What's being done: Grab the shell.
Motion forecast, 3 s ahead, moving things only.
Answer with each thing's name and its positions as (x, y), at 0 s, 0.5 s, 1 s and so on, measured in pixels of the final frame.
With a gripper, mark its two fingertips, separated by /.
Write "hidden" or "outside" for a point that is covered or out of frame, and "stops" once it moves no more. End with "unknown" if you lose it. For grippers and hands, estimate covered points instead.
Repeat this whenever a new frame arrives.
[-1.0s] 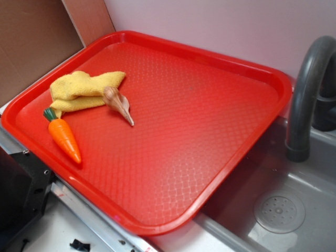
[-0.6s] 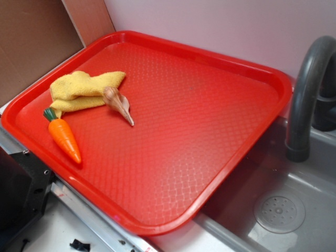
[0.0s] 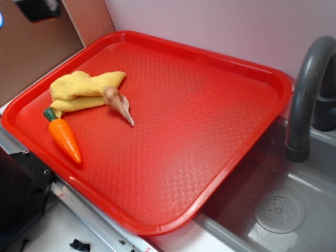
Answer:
brown conch shell: (118, 103) (118, 103) (118, 103) (122, 102) (115, 103) (93, 46) (67, 3)
robot's right gripper: (3, 24)/(49, 15) (55, 55)/(97, 33) (87, 86)/(125, 70) (108, 106)/(143, 95) (105, 105)/(136, 97) (93, 52)/(127, 51) outside

